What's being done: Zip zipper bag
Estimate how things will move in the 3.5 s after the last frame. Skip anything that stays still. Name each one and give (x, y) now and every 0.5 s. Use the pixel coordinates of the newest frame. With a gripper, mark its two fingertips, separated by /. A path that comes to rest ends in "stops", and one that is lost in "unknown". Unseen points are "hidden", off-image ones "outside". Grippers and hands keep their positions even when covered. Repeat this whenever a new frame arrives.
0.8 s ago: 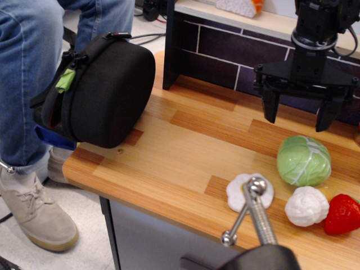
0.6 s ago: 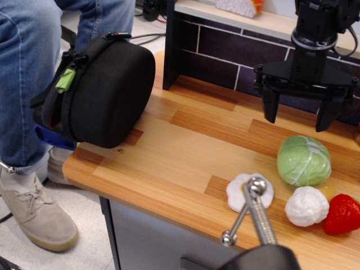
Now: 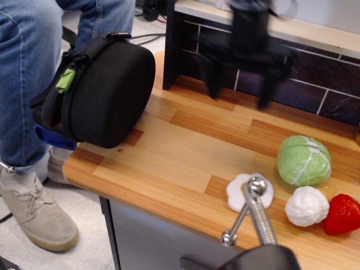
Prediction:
black robot gripper: (213, 98)/(262, 109) (122, 63)/(165, 82) (79, 68)/(118, 87) (43, 76)/(79, 95) (52, 91)/(67, 98) (54, 92)/(64, 97) (37, 138)/(45, 142) (43, 164)/(50, 168)

